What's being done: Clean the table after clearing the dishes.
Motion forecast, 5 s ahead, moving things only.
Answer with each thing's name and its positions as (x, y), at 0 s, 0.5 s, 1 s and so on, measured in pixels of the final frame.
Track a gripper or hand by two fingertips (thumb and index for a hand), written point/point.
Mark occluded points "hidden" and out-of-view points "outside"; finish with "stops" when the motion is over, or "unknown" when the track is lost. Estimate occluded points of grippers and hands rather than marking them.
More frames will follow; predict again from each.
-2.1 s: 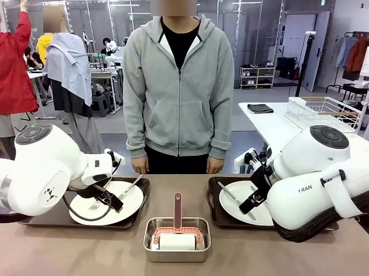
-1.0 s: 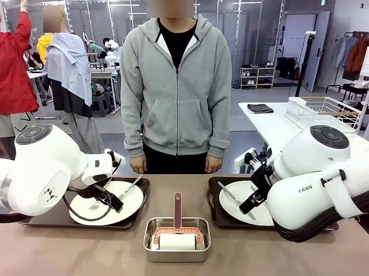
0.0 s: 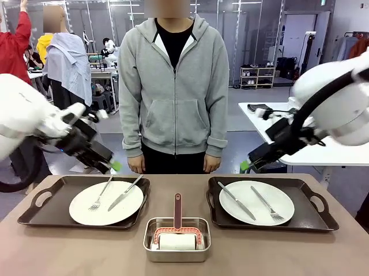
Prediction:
dark brown tray: (271, 204) (271, 204) (271, 204) (271, 204) (271, 204) (271, 204) (271, 204) (268, 202) (260, 197) (248, 184) (244, 157)
white plate: (257, 203) (257, 203) (257, 203) (257, 203) (257, 203) (257, 203) (257, 203) (254, 201) (248, 197) (240, 184) (240, 157)
silver knife: (237, 201) (237, 201) (237, 201) (237, 201) (237, 201) (237, 201) (237, 201) (236, 200) (232, 197) (227, 186) (232, 160)
silver fork: (267, 204) (267, 204) (267, 204) (267, 204) (267, 204) (267, 204) (267, 204) (265, 202) (258, 197) (249, 184) (247, 155)
hand on the left: (144, 170)/(141, 174) (144, 170)/(141, 174) (144, 170)/(140, 174) (142, 171)/(139, 174) (148, 170)/(145, 173) (164, 166)/(163, 171) (181, 163)/(181, 169) (192, 165)/(193, 172) (197, 175)/(194, 181) (195, 174)/(192, 180) (202, 156)/(201, 162)
hand on the right: (204, 170)/(207, 173) (203, 170)/(206, 173) (202, 170)/(206, 174) (201, 170)/(204, 174) (212, 168)/(216, 172) (242, 164)/(246, 169) (272, 160)/(277, 166) (288, 161)/(294, 166) (282, 170)/(290, 172) (267, 164)/(275, 164) (247, 138)/(254, 138)
robot's left gripper: (118, 169)/(107, 170) (81, 157)/(78, 171) (81, 158)/(79, 173) (60, 158)/(63, 177) outside outside outside stops
robot's right gripper: (256, 167)/(243, 167) (277, 176)/(272, 163) (277, 178)/(274, 164) (301, 179)/(300, 162) outside outside outside outside outside outside (356, 157)/(359, 137)

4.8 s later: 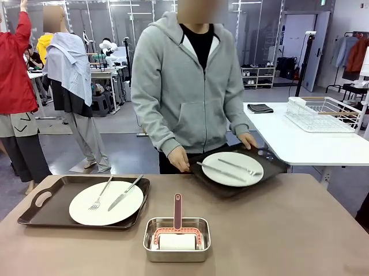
dark brown tray: (238, 170) (254, 139) (262, 128) (271, 122) (274, 122) (276, 122) (277, 122) (277, 122) (277, 122) (277, 122) hidden
white plate: (232, 169) (253, 139) (262, 128) (271, 122) (274, 122) (276, 122) (276, 122) (276, 122) (276, 122) hidden hidden
silver knife: (222, 172) (248, 142) (258, 131) hidden hidden hidden hidden (273, 124) hidden hidden hidden
silver fork: (240, 167) (256, 137) hidden hidden hidden (277, 121) (278, 121) (278, 121) (278, 121) hidden hidden
hand on the left: (189, 164)/(189, 171) (223, 144)/(221, 150) (249, 128)/(248, 133) outside outside (274, 126)/(272, 131) (278, 122)/(276, 127) (280, 121)/(276, 126) outside outside outside
hand on the right: (249, 148)/(256, 147) (244, 124)/(250, 123) (242, 116)/(246, 114) outside outside outside outside outside outside outside outside
robot's right gripper: (368, 173)/outside (321, 136)/(321, 120) (246, 144)/(239, 139) (223, 163)/(215, 168) (225, 162)/(217, 166) (225, 161)/(220, 166) (203, 162)/(201, 168) (180, 169)/(176, 178) (176, 179)/(172, 187) (176, 192)/(173, 199) (177, 202)/(174, 208)

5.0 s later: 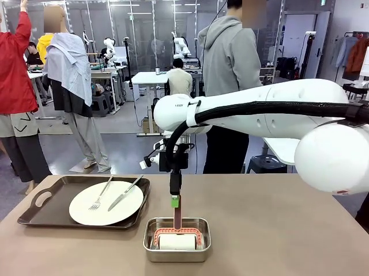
pink lint roller: (178, 230) (178, 230) (178, 230) (178, 228) (178, 220) (179, 212) (201, 202) (224, 202) (228, 205) (220, 204) (219, 204)
robot's right gripper: (177, 202)/(174, 208) (179, 207)/(177, 212) (179, 210)/(177, 214) (179, 215)/(179, 216) (179, 211)/(179, 212) (181, 199)/(180, 200) (207, 181)/(204, 181) (243, 194)/(237, 191) (245, 195)/(239, 192) (236, 195)/(231, 192) (233, 196)/(228, 192)

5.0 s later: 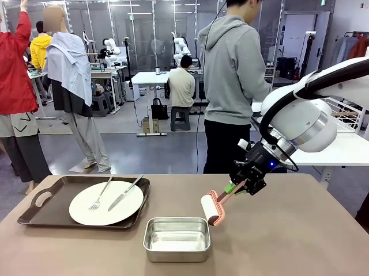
pink lint roller: (219, 204) (225, 208) (228, 209) (254, 209) (278, 208) (295, 209) (296, 209) (298, 209) (315, 208) (337, 203) (348, 191)
white plate: (276, 122) (276, 122) (276, 122) (276, 121) (274, 117) (269, 104) (272, 106) (272, 105) (276, 103) (313, 87) (335, 101)
dark gray cloth: hidden (258, 91) hidden hidden (270, 95) (278, 101) (268, 96) (266, 108) (277, 98) (267, 101) (259, 90)
hand on the left: outside (298, 88)/(298, 93) (299, 89)/(298, 94) (289, 104)/(288, 109) (280, 114)/(280, 118) (275, 102)/(278, 106) (272, 103)/(273, 108) (272, 102)/(271, 108) (277, 100)/(279, 105) (316, 82)/(315, 88) (338, 86)/(340, 94)
robot's right gripper: (233, 196)/(228, 192) (240, 201)/(235, 198) (245, 203)/(240, 200) (271, 202)/(266, 199) (295, 202)/(290, 200) (311, 201)/(305, 199) (311, 201)/(305, 199) (312, 200)/(306, 198) (327, 197)/(321, 196) (350, 190)/(342, 190) (360, 178)/(352, 178)

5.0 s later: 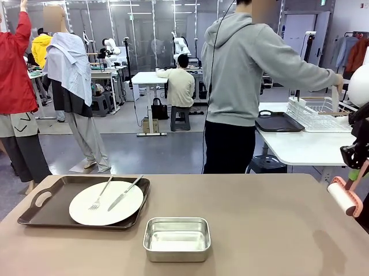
pink lint roller: (348, 191) (348, 191) (348, 191) (348, 191) (305, 164) (259, 149) (218, 173) (204, 178) (190, 181) (179, 203) (177, 219)
dark gray cloth: (259, 90) hidden hidden (256, 106) (259, 108) (261, 110) hidden hidden (261, 110) (261, 110) hidden
hand on the left: (338, 86)/(340, 94) (337, 86)/(340, 93) (334, 88)/(336, 95) (320, 95)/(317, 103) (261, 121)/(256, 126) (222, 139)/(217, 142) outside (221, 141)/(217, 146) (179, 150)/(176, 154) (153, 154)/(151, 159) (151, 158)/(149, 163)
hand on the right: outside outside outside outside outside (253, 110)/(258, 108) outside outside (228, 136)/(231, 139) (213, 151)/(216, 156) (213, 162)/(214, 166)
robot's right gripper: (360, 178)/(352, 178) (360, 179)/(352, 179) (360, 179)/(352, 179) (360, 179)/(352, 179) (324, 146)/(318, 147) (263, 134)/(259, 138) (210, 163)/(208, 171) (213, 160)/(212, 167) (200, 161)/(199, 168) (178, 186)/(179, 192) (179, 200)/(180, 205)

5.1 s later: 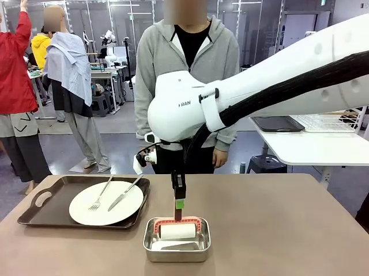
hand on the left: (151, 158)/(149, 163) (154, 166)/(152, 170) (142, 170)/(139, 174) (141, 171)/(138, 175) (144, 170)/(141, 174) (149, 171)/(145, 174) (150, 171)/(146, 174) (148, 170)/(144, 174) (146, 171)/(142, 174) (142, 171)/(138, 175) (91, 165)/(86, 170)
hand on the right: (213, 164)/(215, 168) (218, 170)/(221, 173) (209, 171)/(212, 174) (204, 171)/(208, 175) (205, 171)/(208, 175) (208, 171)/(211, 175) (209, 171)/(212, 175) (208, 171)/(211, 175) (206, 172)/(209, 175) (202, 172)/(206, 175) (178, 166)/(178, 172)
robot's right gripper: (179, 203)/(179, 208) (178, 205)/(178, 209) (180, 196)/(181, 208) (179, 191)/(179, 206) (179, 190)/(180, 205) (179, 190)/(180, 205) (180, 190)/(180, 205) (193, 172)/(190, 170) (239, 165)/(241, 148) (304, 180)/(313, 158) (359, 201)/(368, 176)

